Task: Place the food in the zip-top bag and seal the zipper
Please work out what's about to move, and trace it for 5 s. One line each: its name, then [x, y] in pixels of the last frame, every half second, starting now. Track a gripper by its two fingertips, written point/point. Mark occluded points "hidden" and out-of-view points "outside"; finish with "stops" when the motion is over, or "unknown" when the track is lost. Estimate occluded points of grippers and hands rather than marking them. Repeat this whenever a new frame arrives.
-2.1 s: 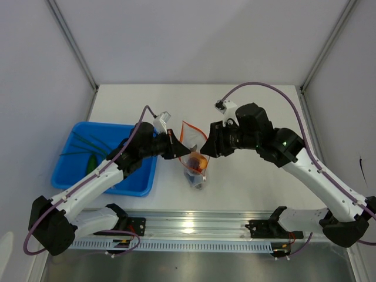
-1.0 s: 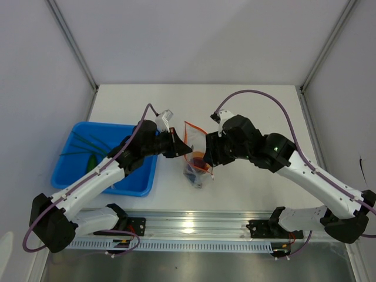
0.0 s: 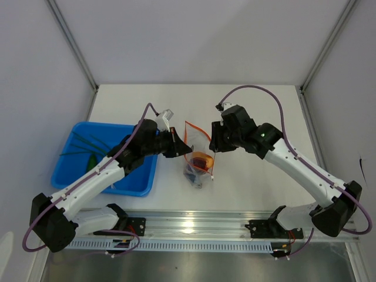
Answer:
orange and dark red food slice: [201, 162] [200, 161] [198, 161] [198, 163] [198, 163] [199, 163] [200, 163] [200, 161] [199, 152] [196, 149] [196, 147]
grey toy fish: [195, 171] [195, 170] [198, 170] [207, 169] [207, 169] [208, 169] [208, 168] [209, 168] [202, 172] [201, 173] [200, 170]
robot's left gripper: [191, 150]/[191, 150] [190, 150]/[190, 150] [176, 139]/[182, 140] [194, 152]/[197, 152] [190, 158]/[197, 160] [190, 161]/[201, 161] [193, 162]/[204, 162] [200, 161]/[200, 161] [198, 152]/[198, 152] [195, 147]/[195, 147] [194, 143]/[194, 143]
robot's right gripper: [210, 147]/[216, 146] [209, 153]/[209, 153] [204, 148]/[204, 148] [206, 148]/[206, 148] [206, 147]/[206, 147] [205, 148]/[205, 148] [205, 148]/[205, 148] [205, 148]/[205, 148] [206, 147]/[206, 147] [207, 149]/[207, 149] [204, 149]/[204, 149]

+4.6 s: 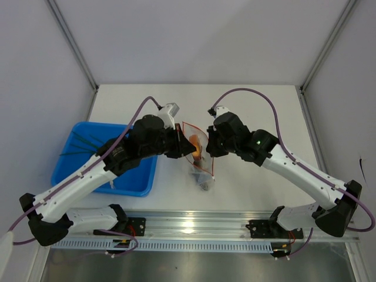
clear zip-top bag with orange zipper: [199, 156] [197, 154] [200, 154] [199, 153] [199, 153] [200, 153] [202, 151] [205, 147] [207, 145] [203, 153] [199, 155]
orange and dark red food slice: [196, 149] [196, 147] [200, 151] [198, 155] [198, 155] [199, 156] [201, 157] [206, 160] [206, 160] [201, 160] [197, 159]
grey toy fish: [201, 173] [200, 169] [204, 169] [209, 168] [210, 167] [210, 167] [211, 165] [209, 157] [208, 150] [205, 154] [210, 158]
robot's left gripper: [195, 148]/[195, 148] [194, 143]/[194, 143] [200, 155]/[202, 155] [180, 147]/[199, 152] [173, 159]/[194, 158] [182, 157]/[189, 155] [197, 152]/[197, 152] [202, 147]/[202, 147] [199, 143]/[199, 143] [158, 140]/[174, 141] [113, 155]/[132, 144]
robot's right gripper: [207, 149]/[207, 149] [203, 150]/[203, 150] [202, 149]/[202, 149] [204, 146]/[204, 146] [204, 146]/[204, 146] [205, 145]/[205, 145] [207, 143]/[207, 143] [212, 139]/[212, 139] [216, 136]/[216, 136] [209, 145]/[209, 145] [203, 147]/[203, 147]

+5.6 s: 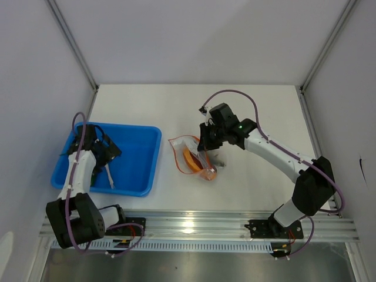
clear zip-top bag with orange zipper: [196, 157] [203, 149] [205, 149] [205, 148] [208, 147] [206, 147] [201, 147] [196, 149] [192, 152] [192, 153] [189, 152]
green onion: [96, 158] [96, 158] [99, 156] [107, 152] [126, 137] [143, 129] [163, 122] [173, 122] [177, 127] [181, 134] [178, 136]
orange and dark red food slice: [193, 160] [199, 153] [201, 152] [202, 151] [205, 151] [203, 150] [199, 149] [194, 150] [190, 153] [191, 153] [187, 156]
grey toy fish: [211, 158] [213, 152] [214, 150] [215, 149] [216, 147] [216, 147] [214, 149] [211, 153] [207, 157] [206, 158] [201, 161]
robot's left gripper: [102, 170]/[118, 156] [105, 170]/[115, 160] [107, 167]/[114, 161] [111, 164]/[111, 164] [131, 141]/[131, 141] [147, 141]/[147, 141] [170, 128]/[170, 128] [176, 127]/[176, 127] [182, 131]/[182, 131] [187, 146]/[187, 146] [178, 144]/[178, 144]
robot's right gripper: [198, 149]/[198, 149] [207, 141]/[207, 141] [209, 140]/[209, 140] [210, 140]/[210, 140] [213, 137]/[213, 137] [213, 138]/[213, 138] [202, 140]/[202, 140] [196, 141]/[196, 141] [191, 143]/[191, 143] [193, 140]/[193, 140] [192, 138]/[192, 138]

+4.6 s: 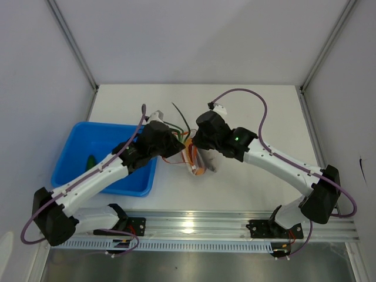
green onion: [182, 136] [178, 137] [183, 141] [177, 148] [166, 155] [164, 156] [163, 156] [161, 157] [161, 157] [161, 156] [160, 155]
orange and dark red food slice: [192, 153] [186, 156] [188, 158] [187, 159] [185, 158] [186, 157] stops
robot's left gripper: [184, 147]/[184, 147] [180, 148]/[180, 148] [186, 152]/[186, 152] [194, 152]/[194, 152] [166, 149]/[186, 146] [162, 150]/[182, 148] [150, 149]/[168, 147] [145, 155]/[163, 156] [144, 159]/[164, 155] [157, 156]/[169, 151] [159, 153]/[163, 151]

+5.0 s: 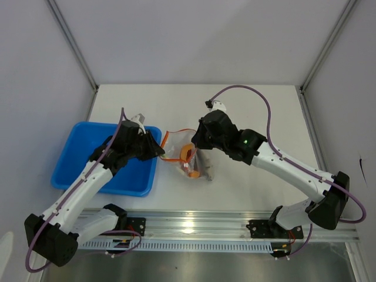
grey toy fish: [204, 164] [203, 164] [203, 164] [204, 163] [206, 164] [204, 165] [202, 167] [200, 167] stops
robot's left gripper: [160, 153]/[164, 151] [151, 149]/[155, 148] [147, 147]/[157, 144] [147, 151]/[164, 147] [154, 151]/[164, 148] [158, 149]/[161, 149] [156, 150]/[161, 148] [155, 149]/[159, 148] [155, 147]/[155, 147] [155, 147]/[158, 146] [157, 145]/[157, 145]

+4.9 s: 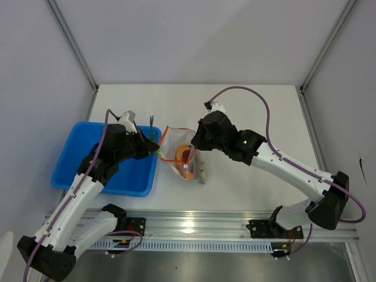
green onion: [160, 150] [155, 135] [173, 139] [177, 133] [176, 125] [185, 134] [189, 140] [189, 145] [187, 150] [185, 153] [183, 158]
orange and dark red food slice: [183, 156] [186, 155] [184, 156] [180, 157] [183, 161] [182, 165] [181, 165] [186, 162] [190, 163] [194, 164] [187, 164]
grey toy fish: [199, 166] [202, 165] [200, 163] [198, 159] [200, 166] [198, 164] [199, 165] [202, 166] [204, 169] [206, 170] [198, 174]
robot's left gripper: [158, 146]/[158, 146] [153, 131]/[153, 131] [171, 137]/[171, 137] [173, 134]/[173, 134] [168, 129]/[168, 129] [180, 140]/[180, 140] [188, 148]/[189, 151] [179, 143]/[185, 148] [165, 135]/[182, 145] [140, 136]/[158, 144] [144, 143]/[164, 142]

